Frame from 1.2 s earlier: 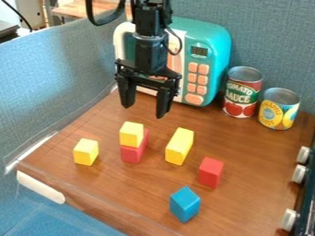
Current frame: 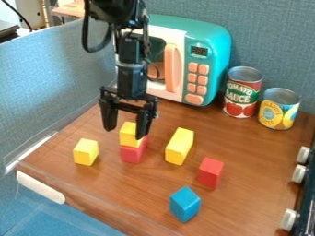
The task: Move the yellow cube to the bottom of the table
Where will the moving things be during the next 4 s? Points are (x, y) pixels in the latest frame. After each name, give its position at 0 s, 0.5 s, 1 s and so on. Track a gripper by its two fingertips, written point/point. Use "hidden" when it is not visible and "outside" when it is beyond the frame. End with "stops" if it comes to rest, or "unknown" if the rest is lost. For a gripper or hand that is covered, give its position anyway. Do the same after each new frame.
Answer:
yellow cube: (131, 134) (130, 134) (130, 133) (136, 147) (143, 162) (139, 168) (134, 186) (131, 193) (129, 192)
black robot gripper: (109, 130)/(139, 138) (113, 134)/(137, 140) (116, 135)/(138, 140) (122, 148)/(142, 156) (128, 160)/(146, 172) (125, 167)/(141, 179) (121, 171)/(142, 187) (121, 155)/(146, 172) (124, 123)/(152, 138)

